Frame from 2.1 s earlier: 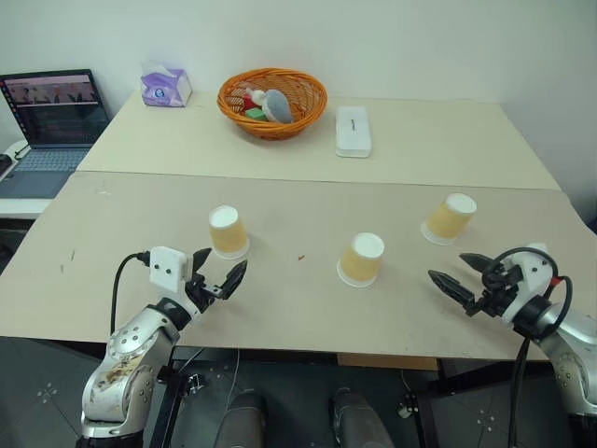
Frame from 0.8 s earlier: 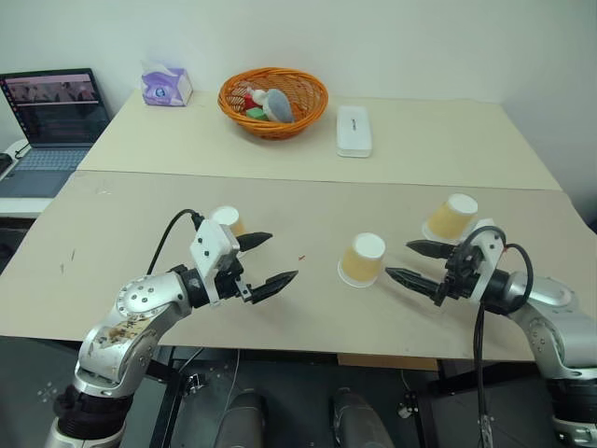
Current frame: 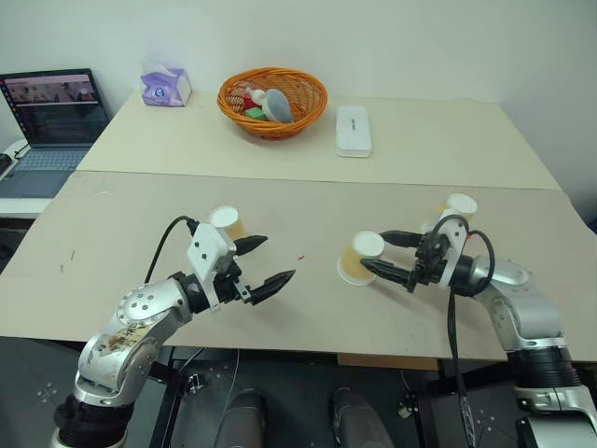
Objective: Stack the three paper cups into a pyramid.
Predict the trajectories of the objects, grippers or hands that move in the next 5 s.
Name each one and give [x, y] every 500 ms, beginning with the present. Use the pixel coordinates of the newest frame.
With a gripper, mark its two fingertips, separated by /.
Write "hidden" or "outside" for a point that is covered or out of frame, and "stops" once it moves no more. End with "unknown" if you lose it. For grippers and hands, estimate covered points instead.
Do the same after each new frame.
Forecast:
yellow paper cup: [360, 259] [344, 244] [305, 230] [299, 236] [295, 241] stops
yellow paper cup: [449, 219] [449, 219] [449, 219] [449, 219] [449, 219] [449, 219] [449, 219] [449, 219] [449, 219] [436, 205] [393, 203]
left gripper: [268, 238]/[296, 271] [246, 251]/[273, 280] [230, 268]/[259, 291] [241, 264]/[270, 290] [256, 261]/[283, 290] [276, 264]/[298, 295] [282, 258]/[302, 290] [280, 258]/[301, 290] [275, 258]/[297, 289] [266, 253]/[290, 284] [258, 254]/[285, 285]
right gripper: [378, 234]/[360, 260] [360, 224]/[342, 245] [320, 209]/[304, 231] [316, 216]/[304, 237] [332, 219]/[320, 240] [416, 216]/[395, 236] [481, 214]/[447, 227] [488, 205]/[454, 214] [479, 201]/[447, 210] [461, 184]/[434, 194] [413, 178]/[394, 194]

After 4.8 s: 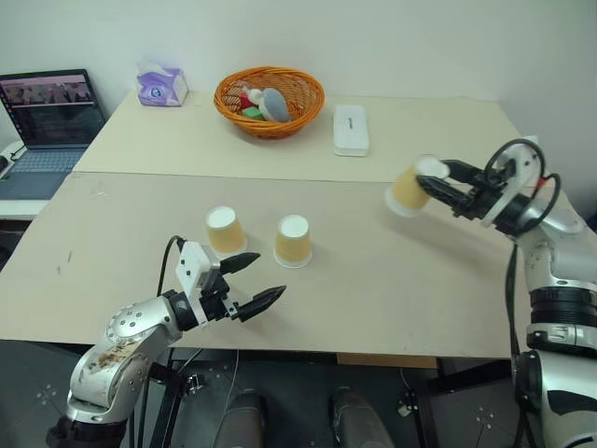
yellow paper cup: [415, 186] [360, 228] [337, 243] stops
left gripper: [260, 254]/[286, 286] [254, 254]/[283, 285] [251, 252]/[282, 283] [253, 250]/[284, 279] [253, 248]/[284, 276] [236, 243]/[269, 265] [207, 236]/[244, 247] [187, 226]/[225, 230] [203, 221]/[239, 227] [210, 218]/[246, 227] [208, 213]/[243, 219]
right gripper: [438, 162]/[416, 176] [374, 200]/[361, 220] [345, 214]/[335, 237] [345, 214]/[335, 236] [343, 214]/[331, 240] [357, 213]/[346, 239] [372, 208]/[362, 232] [384, 203]/[374, 226] [390, 203]/[379, 227] stops

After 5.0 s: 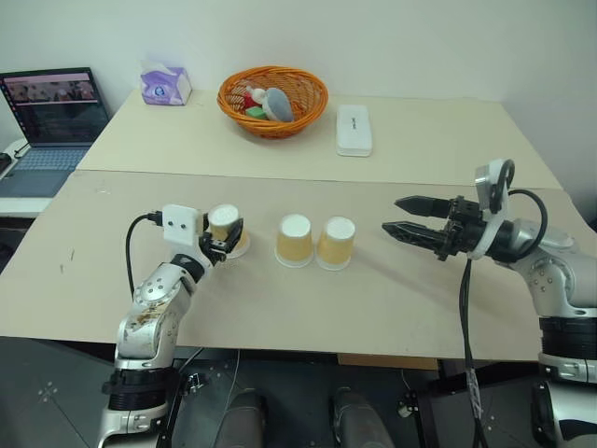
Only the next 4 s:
yellow paper cup: [229, 231] [232, 205] [283, 172] [314, 188] [324, 203] [325, 204] stops
left gripper: [208, 213]/[243, 218] [210, 183]/[246, 189] [263, 145]/[296, 165] [299, 158]/[327, 183] [312, 172]/[337, 199] [314, 174]/[338, 201] [320, 173]/[340, 202] [314, 148]/[336, 174] [257, 128]/[288, 137]
right gripper: [394, 203]/[382, 225] [396, 204]/[384, 227] [396, 213]/[385, 238] [396, 218]/[385, 244] [400, 221]/[389, 247] [400, 221]/[389, 246] [401, 220]/[389, 246] [401, 219]/[389, 246] [400, 216]/[387, 241]

